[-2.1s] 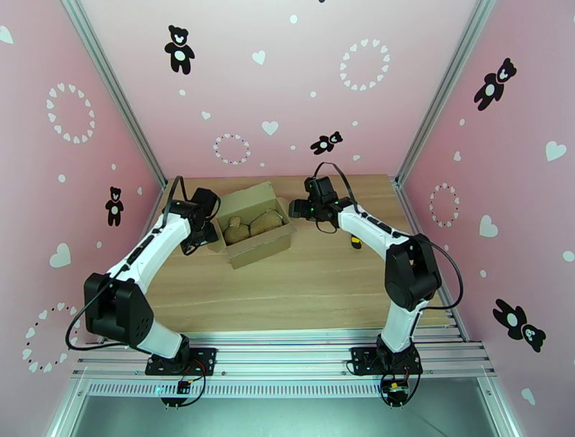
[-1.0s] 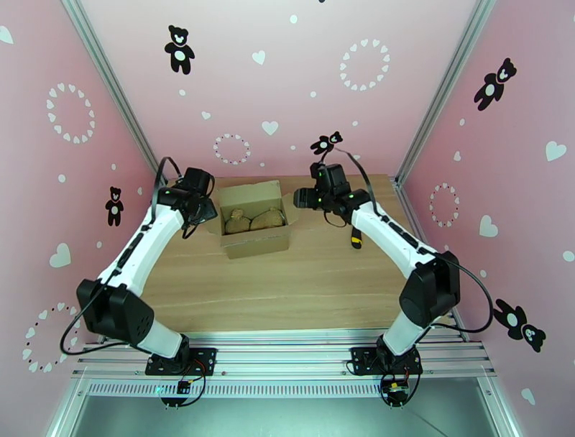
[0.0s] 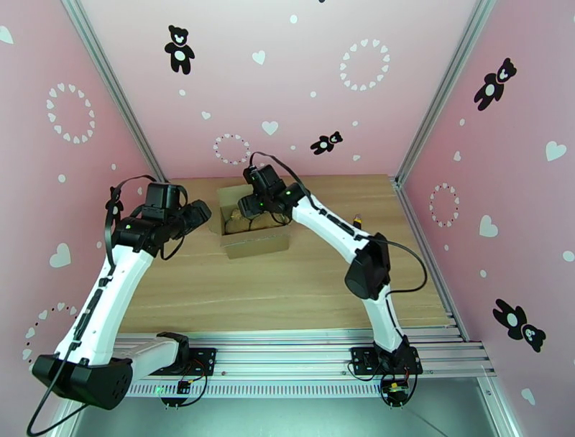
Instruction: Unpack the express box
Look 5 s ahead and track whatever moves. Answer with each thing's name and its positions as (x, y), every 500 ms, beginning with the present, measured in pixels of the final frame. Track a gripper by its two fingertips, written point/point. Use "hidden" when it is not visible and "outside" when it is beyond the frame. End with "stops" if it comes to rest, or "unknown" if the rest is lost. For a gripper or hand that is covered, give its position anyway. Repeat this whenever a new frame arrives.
brown plush dog: (254, 222) (254, 222) (254, 222) (254, 222) (254, 222) (254, 221) (252, 219) (252, 219) (251, 218) (249, 213) (247, 202)
left gripper: (202, 218)/(206, 216) (198, 219)/(202, 217) (202, 222)/(205, 219) (203, 222)/(207, 219) (206, 224)/(207, 220) (214, 226)/(207, 219) (219, 226)/(209, 216) (219, 225)/(211, 216) (220, 226)/(213, 218) (220, 225)/(217, 221) (219, 224)/(217, 221)
right gripper: (243, 217)/(241, 208) (232, 225)/(229, 213) (234, 227)/(231, 215) (234, 225)/(233, 216) (234, 223)/(234, 218) (234, 219)/(233, 214) (234, 215)/(233, 210) (234, 216)/(233, 212) (235, 217)/(234, 212) (242, 204)/(241, 199) (251, 189)/(249, 183)

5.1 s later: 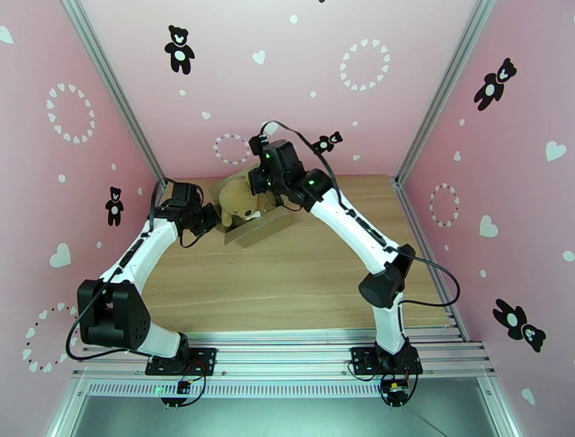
cardboard box: (252, 208) (252, 206) (248, 204) (244, 204) stops
brown plush dog: (247, 200) (244, 194) (262, 192) (281, 190) (303, 197) (312, 220) (316, 248) (301, 252) (295, 252) (291, 244) (292, 243)
left gripper: (219, 224)/(217, 221) (218, 227)/(216, 224) (216, 225)/(214, 222) (214, 222)/(212, 220) (213, 219)/(211, 216) (216, 216)/(212, 212) (221, 211)/(211, 201) (211, 208)/(200, 196) (200, 220)/(188, 209) (197, 231)/(185, 220) (191, 228)/(176, 220)
right gripper: (252, 186)/(251, 180) (250, 174)/(248, 167) (268, 166)/(267, 158) (288, 161)/(287, 153) (308, 174)/(308, 165) (317, 205)/(317, 197) (319, 235)/(318, 228) (300, 244)/(298, 237) (286, 251)/(282, 243) (286, 248)/(281, 235) (326, 240)/(329, 225)

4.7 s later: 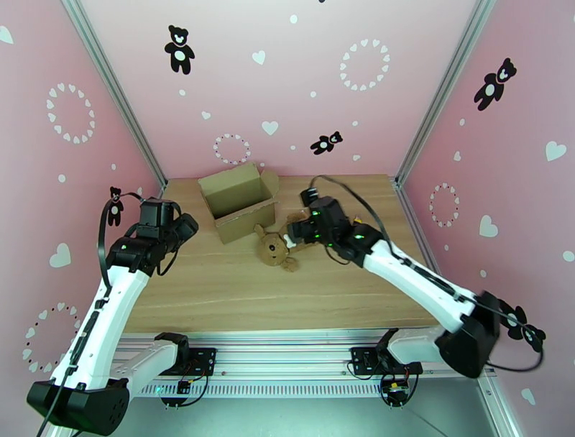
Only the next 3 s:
left gripper: (195, 231)/(183, 220) (189, 226)/(171, 220) (201, 235)/(162, 237) (204, 232)/(167, 237) (206, 230)/(171, 237) stops
right gripper: (294, 242)/(289, 228) (348, 238)/(355, 224) (354, 241)/(366, 233) (353, 240)/(377, 236) (352, 240)/(385, 238) stops

